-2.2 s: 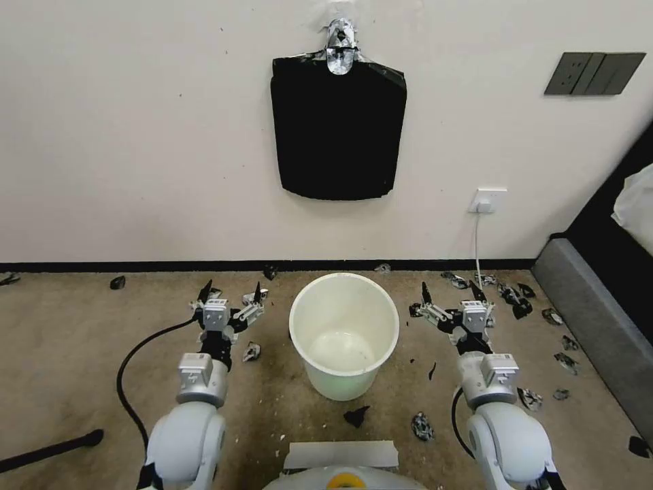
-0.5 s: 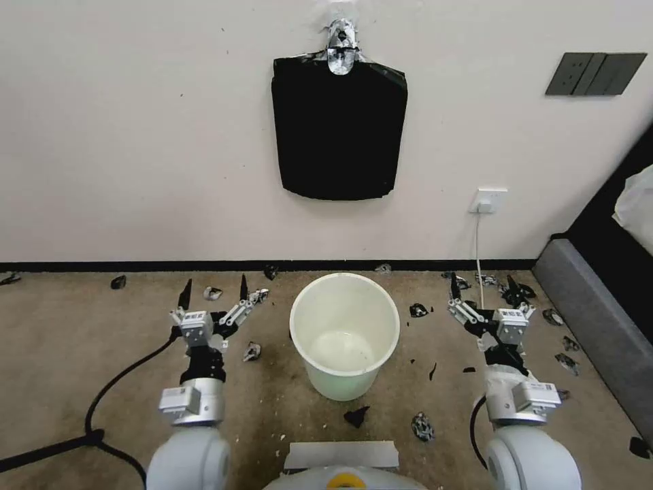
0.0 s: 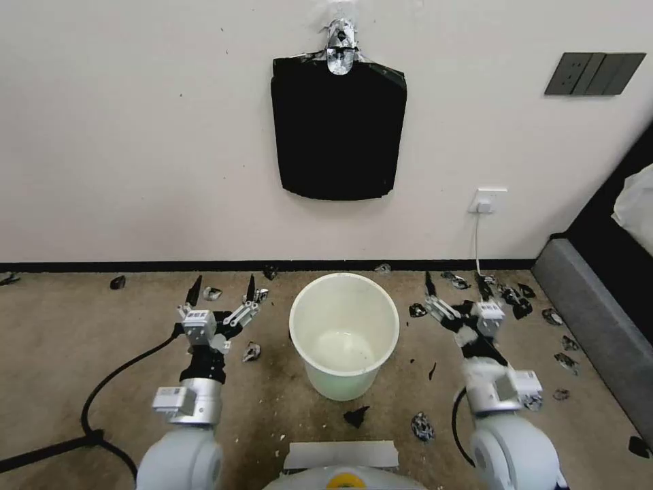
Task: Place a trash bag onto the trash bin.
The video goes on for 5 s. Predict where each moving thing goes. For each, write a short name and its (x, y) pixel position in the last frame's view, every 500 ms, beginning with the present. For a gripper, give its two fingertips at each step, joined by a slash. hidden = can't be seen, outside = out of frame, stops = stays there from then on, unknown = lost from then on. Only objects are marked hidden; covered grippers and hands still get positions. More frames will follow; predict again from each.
robot's left gripper: (203, 280)/(253, 278) (217, 282)/(267, 284) (199, 281)/(250, 281) (190, 280)/(240, 278) (188, 279)/(238, 276) (188, 279)/(238, 276) (185, 278)/(236, 275) (184, 280)/(234, 276) (191, 279)/(241, 276) (194, 277)/(245, 275) (200, 277)/(252, 275)
robot's right gripper: (482, 279)/(432, 277) (415, 188)/(390, 169) (359, 108)/(343, 76) (344, 80)/(330, 43) (342, 61)/(329, 26) (340, 45)/(335, 31) (337, 39)/(337, 39) (321, 62)/(321, 62) (319, 139)/(319, 139) (311, 168)/(311, 168) (307, 215)/(307, 215)

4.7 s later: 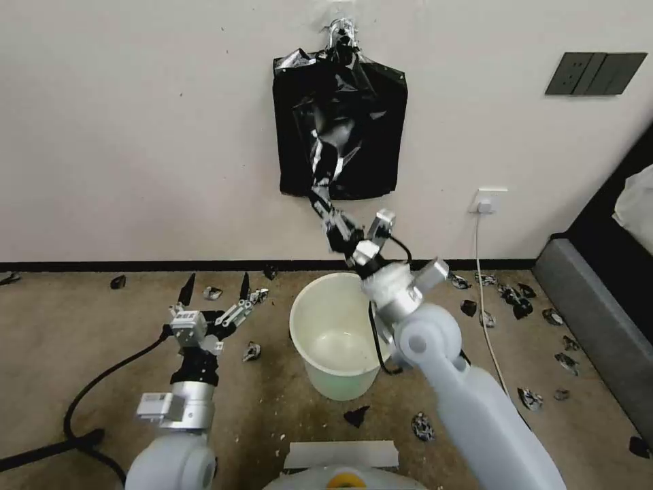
black plastic trash bag: (339, 127) (339, 131) (338, 134) (338, 136) (344, 138) (351, 140) (351, 139) (350, 139) (351, 137) (354, 136) (358, 136)
robot's left gripper: (196, 278)/(248, 275) (203, 278)/(255, 276) (206, 276)/(257, 274) (207, 275)/(258, 273) (209, 273)/(260, 272) stops
robot's right gripper: (308, 193)/(308, 193) (307, 230)/(306, 230) (303, 251)/(302, 251) (302, 259)/(302, 259) (338, 238)/(326, 244) (393, 245)/(356, 259) (437, 202)/(385, 223) (420, 160)/(371, 192) (412, 158)/(369, 189) (411, 133)/(378, 160) (408, 157)/(400, 163)

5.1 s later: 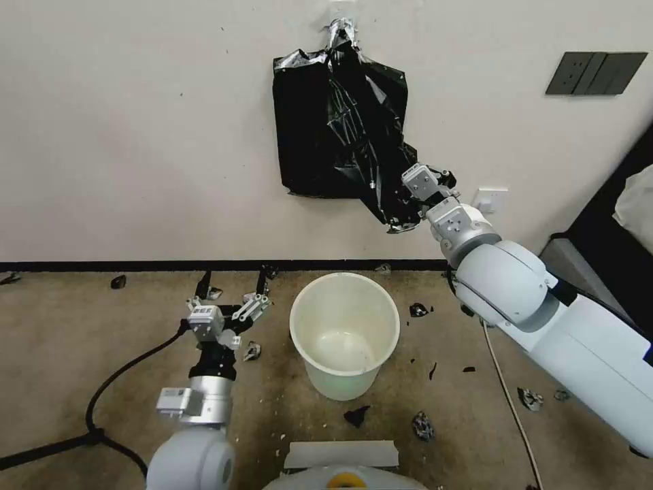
black plastic trash bag: (358, 136) (356, 134) (344, 130) (343, 128) (341, 127) (342, 127) (344, 127) (341, 127) (336, 127) (332, 133) (338, 142)
robot's left gripper: (212, 271)/(264, 269) (209, 249)/(262, 250) (209, 194)/(263, 208) (272, 150)/(317, 178) (298, 124)/(337, 166) (299, 121)/(329, 170) (286, 127)/(305, 160) (271, 137)/(274, 141) (266, 119)/(266, 119) (255, 133)/(256, 133) (254, 161)/(255, 161)
robot's right gripper: (408, 159)/(404, 161) (405, 142)/(405, 143) (367, 137)/(367, 137) (365, 118)/(365, 118) (367, 112)/(367, 112) (365, 107)/(365, 107) (368, 103)/(367, 103) (368, 99)/(368, 99) (375, 109)/(374, 109) (382, 151)/(382, 151) (378, 179)/(377, 179)

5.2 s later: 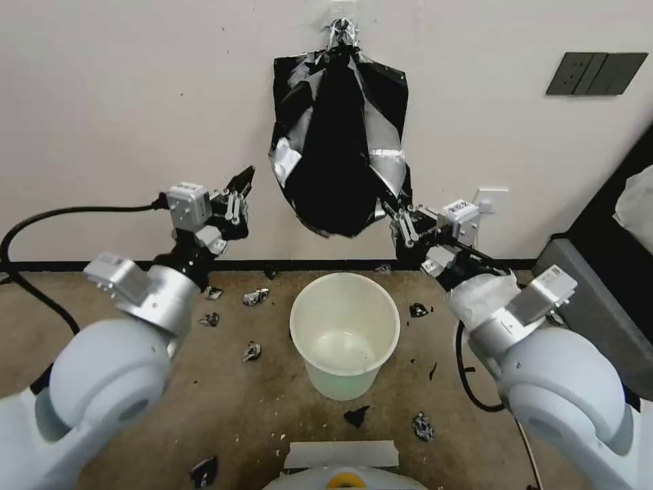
black plastic trash bag: (342, 146) (347, 147) (349, 145) (350, 144) (348, 143) (341, 163) (338, 215) (343, 267) (349, 289) (344, 307) (345, 316)
robot's left gripper: (254, 172)/(254, 172) (277, 155)/(290, 160) (289, 146)/(327, 173) (292, 152)/(319, 172) (291, 159)/(295, 161) (270, 165)/(270, 165) (280, 188)/(280, 188) (295, 205)/(295, 205) (303, 250)/(304, 250) (288, 285)/(288, 285) (291, 315)/(292, 315)
robot's right gripper: (379, 187)/(378, 187) (387, 176)/(387, 176) (391, 169)/(390, 169) (392, 165)/(392, 165) (393, 165)/(393, 165) (389, 185)/(388, 185) (393, 215)/(393, 215) (399, 232)/(399, 232) (399, 262)/(399, 262) (393, 296)/(393, 296) (400, 330)/(400, 330)

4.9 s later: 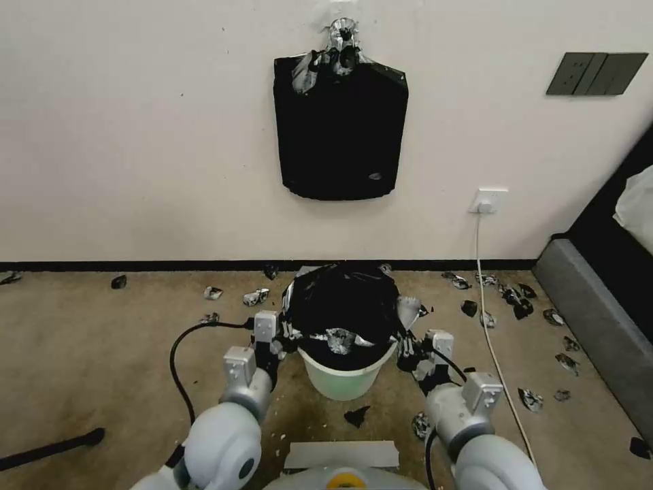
black plastic trash bag: (344, 314) (347, 320) (346, 327) (344, 336) stops
robot's left gripper: (291, 310)/(291, 310) (289, 331)/(289, 331) (290, 350)/(290, 350) (291, 364)/(291, 364) (293, 367)/(294, 367) (288, 362)/(288, 362) (285, 358)/(288, 359) (268, 359)/(295, 361) (257, 358)/(300, 364) (251, 355)/(295, 364) (239, 325)/(287, 338)
robot's right gripper: (397, 323)/(397, 323) (403, 342)/(403, 342) (406, 359)/(406, 359) (402, 367)/(402, 367) (397, 371)/(397, 371) (403, 366)/(402, 366) (403, 365)/(399, 364) (419, 373)/(391, 367) (432, 378)/(390, 368) (437, 373)/(393, 364) (425, 296)/(386, 309)

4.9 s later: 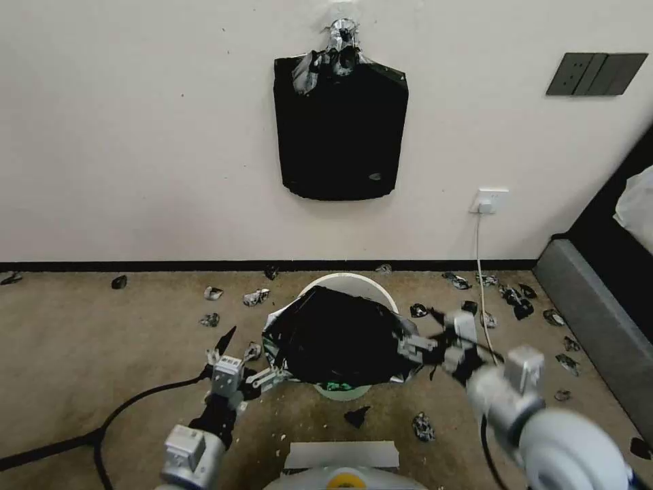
black plastic trash bag: (342, 340) (342, 340) (342, 340) (342, 340) (342, 343) (340, 338) (337, 328) (335, 318) (330, 317) (328, 332) (331, 334)
pale green plastic trash bin: (344, 335) (344, 335) (344, 335) (344, 335) (343, 337) (346, 333) (350, 325) (355, 318) (356, 321) (352, 337) (353, 344)
robot's left gripper: (237, 328)/(285, 341) (228, 329)/(278, 339) (208, 326)/(261, 340) (207, 326)/(260, 338) (203, 325)/(257, 337) (204, 325)/(257, 336) (209, 319)/(262, 330) (212, 313)/(266, 324) (201, 307)/(256, 316) (192, 305)/(247, 313) (198, 307)/(253, 315)
robot's right gripper: (427, 303)/(387, 315) (402, 255)/(374, 273) (373, 264)/(355, 287) (357, 277)/(344, 296) (350, 285)/(346, 291) (352, 286)/(351, 288) (370, 271)/(368, 272) (396, 285)/(394, 285) (404, 307)/(402, 306) (397, 326)/(395, 326) (408, 325)/(393, 320)

